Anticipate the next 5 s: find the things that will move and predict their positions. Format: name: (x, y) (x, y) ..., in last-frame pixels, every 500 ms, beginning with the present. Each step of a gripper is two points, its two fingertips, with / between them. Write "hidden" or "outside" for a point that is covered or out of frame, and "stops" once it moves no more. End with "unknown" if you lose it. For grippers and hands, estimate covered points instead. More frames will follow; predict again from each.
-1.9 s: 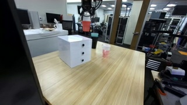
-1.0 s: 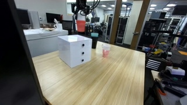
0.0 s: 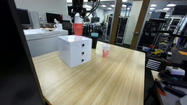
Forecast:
gripper: (81, 23)/(74, 23) (80, 22)/(73, 23) (78, 22)/(71, 23) (77, 22)/(70, 23) (77, 23)/(71, 23) (77, 23)/(72, 24) (78, 23)/(73, 24) (79, 23)/(74, 24) (82, 25)/(75, 27) stops

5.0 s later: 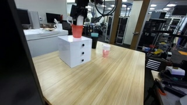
gripper: (82, 24)/(75, 25) (82, 21)/(74, 21) (80, 16)/(72, 16) (80, 8)/(71, 6) (83, 5)/(73, 3) (86, 9)/(77, 7) (90, 14)/(81, 12) (93, 19)/(84, 19) (94, 24)/(86, 23) (96, 27)/(87, 27) (95, 30)/(87, 31)

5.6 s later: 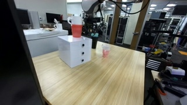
teal plastic cup: (94, 37) (94, 37) (94, 37) (94, 37) (94, 35) (94, 34) (94, 31) (95, 28) (95, 23) (94, 20) (96, 19)
gripper: (94, 34)/(86, 35) (95, 35)/(87, 36) (93, 36)/(90, 36) (92, 36)/(91, 36) (92, 35)/(91, 35) (91, 32)/(90, 32) (91, 29)/(91, 29) (92, 25)/(92, 25) (92, 20)/(92, 20) (91, 17)/(91, 17) (93, 17)/(93, 17)

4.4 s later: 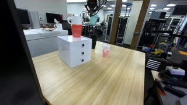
teal plastic cup: (93, 20) (95, 19) (98, 18) (103, 19) (110, 24) (112, 30) (112, 36) (111, 39) (111, 43) (109, 45) (108, 46)
gripper: (91, 17)/(91, 17) (93, 18)/(92, 18) (95, 15)/(94, 15) (101, 15)/(100, 15) (107, 21)/(106, 21) (109, 28)/(108, 28) (110, 34)/(110, 34) (110, 39)/(109, 39) (108, 42)/(107, 42) (106, 42)/(105, 42) (107, 42)/(101, 43)

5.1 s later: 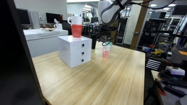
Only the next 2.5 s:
gripper: (107, 42)/(100, 43) (105, 35)/(96, 36) (101, 30)/(92, 31) (102, 24)/(93, 25) (105, 12)/(96, 13) (105, 9)/(96, 10)

